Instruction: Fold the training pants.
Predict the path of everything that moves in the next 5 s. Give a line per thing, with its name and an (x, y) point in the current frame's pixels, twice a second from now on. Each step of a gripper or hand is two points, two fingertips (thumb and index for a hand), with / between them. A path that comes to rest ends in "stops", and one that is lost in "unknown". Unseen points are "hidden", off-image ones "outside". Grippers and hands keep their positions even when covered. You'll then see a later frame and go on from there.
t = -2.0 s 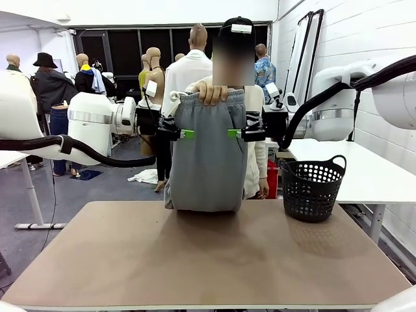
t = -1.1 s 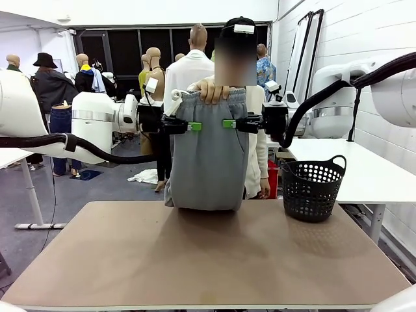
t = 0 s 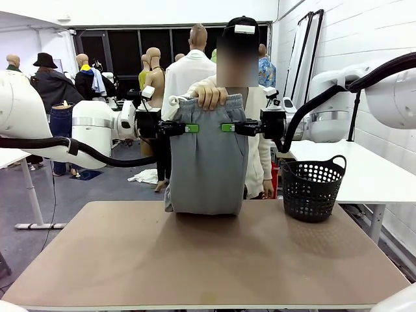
hand on the left: (225, 98)/(222, 105) (224, 92)/(217, 97) (207, 97)/(204, 96) outside outside outside outside outside outside outside outside
hand on the right: (266, 194)/(269, 198) (267, 194)/(270, 198) (271, 194)/(275, 198) (249, 195)/(251, 200) outside (238, 197)/(235, 202) (242, 166)/(238, 172) (247, 145)/(243, 150) (247, 145)/(244, 150) (246, 148)/(244, 153) outside

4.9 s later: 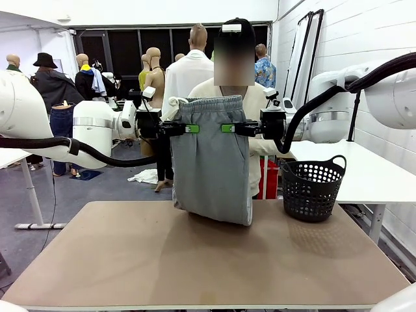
gray training pants: (211, 159) (210, 159) (209, 164) (209, 164) (209, 164) (208, 167) (208, 170) (207, 172) stops
hand on the left: outside outside outside outside (179, 134)/(177, 142) (182, 122)/(178, 132) (184, 111)/(179, 121) (187, 100)/(180, 110) (192, 94)/(185, 99) (206, 91)/(201, 90) (217, 96)/(213, 102)
hand on the right: outside (246, 136)/(244, 142) (249, 135)/(246, 140) (250, 135)/(247, 141) (249, 133)/(247, 139) (245, 120)/(247, 125) (241, 106)/(246, 111) (236, 96)/(242, 101) (225, 98)/(225, 107) (218, 99)/(215, 111) (218, 99)/(215, 111)

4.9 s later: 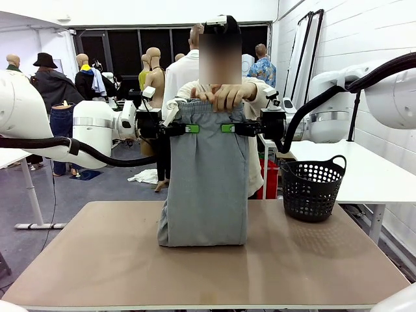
hand on the left: (218, 95)/(213, 100) (214, 103)/(211, 111) (224, 97)/(211, 110) (225, 97)/(210, 110) (223, 97)/(210, 109) (220, 99)/(212, 109) (218, 99)/(213, 109) (218, 100)/(213, 109) stops
hand on the right: (218, 99)/(214, 111) (219, 100)/(216, 111) outside (267, 184)/(270, 189) (266, 188)/(269, 192) (265, 193)/(267, 197) stops
robot's left gripper: (199, 129)/(199, 128) (199, 129)/(200, 128) (199, 129)/(199, 128) (199, 129)/(199, 128) (199, 129)/(199, 128) (199, 129)/(200, 128) (196, 131)/(197, 127) (185, 136)/(189, 129) (176, 138)/(179, 131) (167, 140)/(170, 132) (165, 140)/(166, 132)
robot's right gripper: (222, 128)/(222, 128) (222, 128)/(222, 128) (222, 128)/(222, 128) (222, 128)/(222, 128) (222, 128)/(222, 128) (222, 128)/(222, 128) (224, 126)/(224, 129) (232, 126)/(232, 131) (242, 126)/(241, 131) (253, 124)/(251, 129) (255, 124)/(252, 130)

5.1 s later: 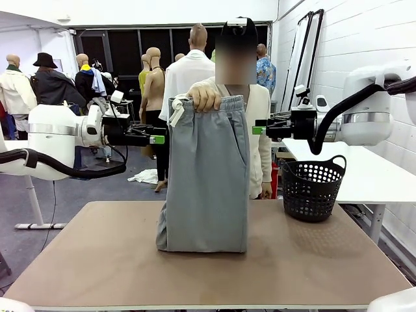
hand on the left: (221, 100)/(216, 109) (221, 101)/(217, 110) (222, 102)/(218, 111) (222, 102)/(218, 111) (222, 103)/(217, 113) (222, 104)/(218, 113) (222, 106)/(217, 115) (221, 107)/(216, 116) (221, 107)/(215, 117) stops
robot's left gripper: (165, 140)/(166, 132) (165, 138)/(165, 130) (167, 137)/(168, 128) (170, 136)/(170, 127) (175, 134)/(174, 125) (179, 134)/(179, 125) (181, 135)/(181, 127) (183, 136)/(184, 128) (187, 136)/(188, 128) stops
robot's right gripper: (255, 124)/(252, 130) (255, 124)/(252, 130) (251, 125)/(249, 131) (250, 125)/(248, 130) (249, 125)/(248, 130) (247, 128)/(246, 132) (243, 128)/(243, 133) (243, 127)/(244, 131) (241, 128)/(241, 133) (239, 129)/(237, 135) (231, 131)/(230, 136)

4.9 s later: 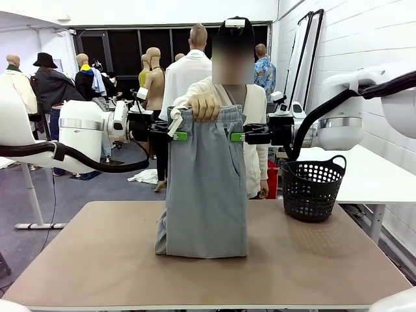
hand on the left: (220, 109)/(213, 120) (220, 109)/(214, 120) (220, 109)/(214, 120) (222, 111)/(216, 121) (221, 110)/(215, 120) (220, 109)/(214, 119) (219, 107)/(214, 117) (220, 107)/(214, 117) (219, 109)/(213, 119) (218, 111)/(214, 121) (229, 102)/(222, 104)
robot's left gripper: (188, 137)/(188, 129) (189, 139)/(190, 131) (192, 138)/(193, 130) (194, 137)/(195, 129) (196, 138)/(197, 131) (198, 134)/(199, 128) (201, 132)/(201, 128) (204, 132)/(203, 130) (204, 134)/(204, 133) stops
robot's right gripper: (232, 130)/(231, 136) (232, 129)/(234, 133) (230, 129)/(232, 133) (224, 133)/(224, 138) (220, 131)/(218, 138) (215, 129)/(213, 135) (213, 127)/(211, 133) (213, 129)/(211, 131) (212, 133)/(211, 134) stops

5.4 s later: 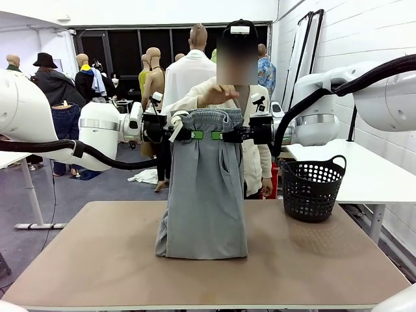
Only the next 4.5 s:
gray training pants: (205, 185) (205, 185) (205, 185) (205, 185) (205, 185) (205, 187) (204, 191) (202, 184) (200, 175) (201, 171)
black perforated basket: (312, 190) (312, 190) (312, 190) (312, 190) (312, 190) (307, 187) (297, 176) (301, 151) (318, 140) (327, 144)
hand on the left: (238, 95)/(228, 90) outside outside outside outside outside outside outside (306, 132)/(326, 141) (321, 131)/(339, 141)
hand on the right: (263, 192)/(265, 196) (263, 194)/(266, 199) (265, 195)/(268, 199) (272, 188)/(277, 191) (292, 162)/(303, 159) (290, 160)/(299, 162) (283, 155)/(291, 157) outside (291, 133)/(298, 136) (303, 132)/(309, 131)
robot's left gripper: (204, 135)/(204, 135) (204, 135)/(204, 135) (204, 135)/(204, 135) (204, 135)/(204, 135) (204, 135)/(204, 135) (203, 137)/(203, 137) (201, 145)/(201, 145) (200, 134)/(200, 134) (197, 124)/(197, 124) (198, 126)/(198, 126)
robot's right gripper: (212, 135)/(212, 136) (212, 135)/(212, 136) (212, 135)/(212, 136) (212, 135)/(212, 136) (212, 135)/(212, 136) (212, 137)/(211, 138) (209, 144)/(209, 145) (206, 135)/(205, 135) (202, 125)/(202, 126) (203, 126)/(203, 127)

